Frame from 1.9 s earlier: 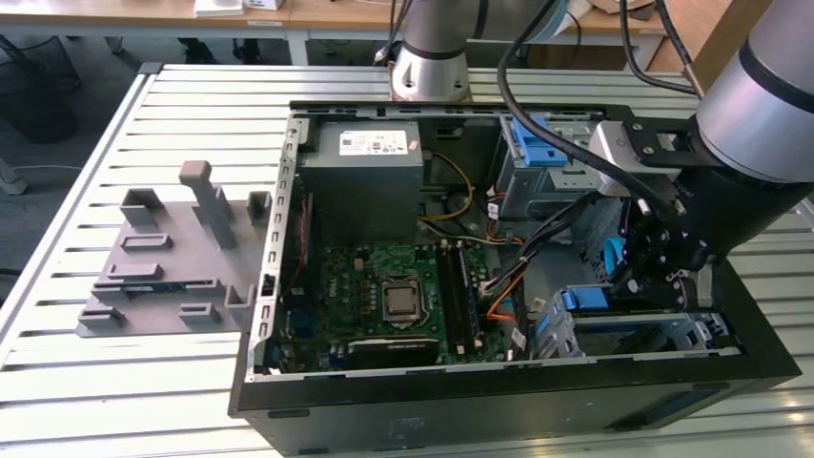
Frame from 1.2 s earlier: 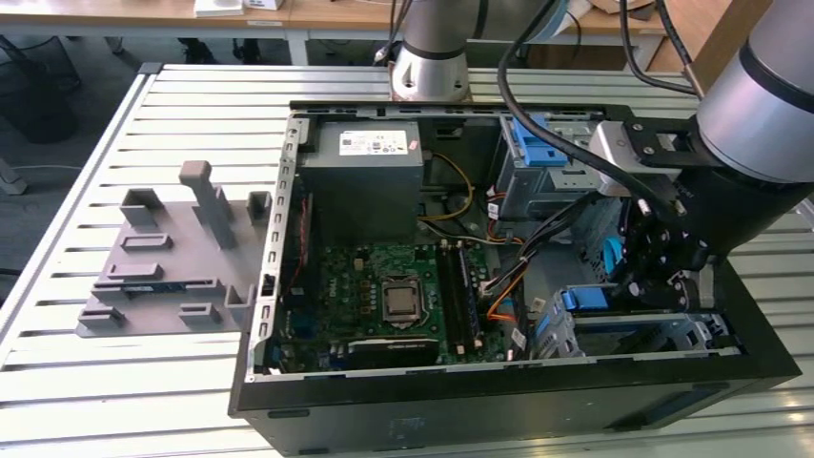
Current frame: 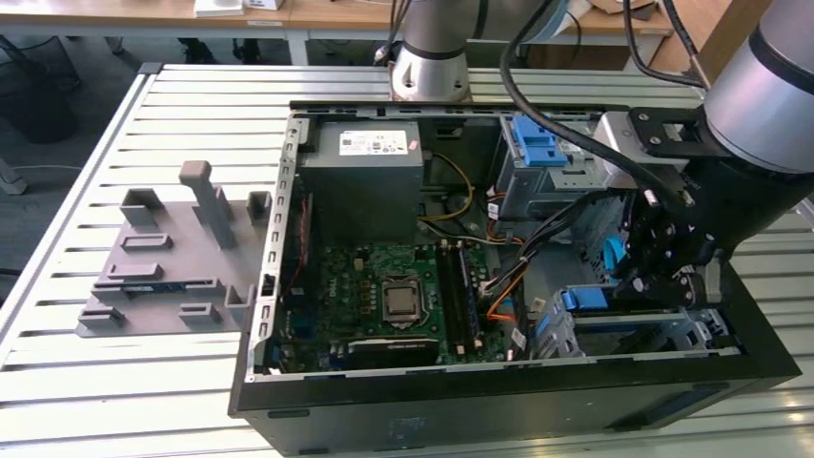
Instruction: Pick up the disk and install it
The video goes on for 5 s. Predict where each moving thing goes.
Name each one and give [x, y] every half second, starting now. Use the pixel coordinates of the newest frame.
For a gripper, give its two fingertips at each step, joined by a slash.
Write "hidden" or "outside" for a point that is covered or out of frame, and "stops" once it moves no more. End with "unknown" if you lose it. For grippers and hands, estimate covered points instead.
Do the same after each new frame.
gripper: [623, 277]/[628, 291] [625, 274]/[630, 288] [627, 274]/[631, 285] [629, 280]/[629, 281] [629, 283]/[629, 283] [631, 284]/[631, 285] [632, 285]/[632, 285] [633, 284]/[633, 285] [634, 283]/[634, 284] [635, 281]/[636, 282] [639, 278]/[639, 278]

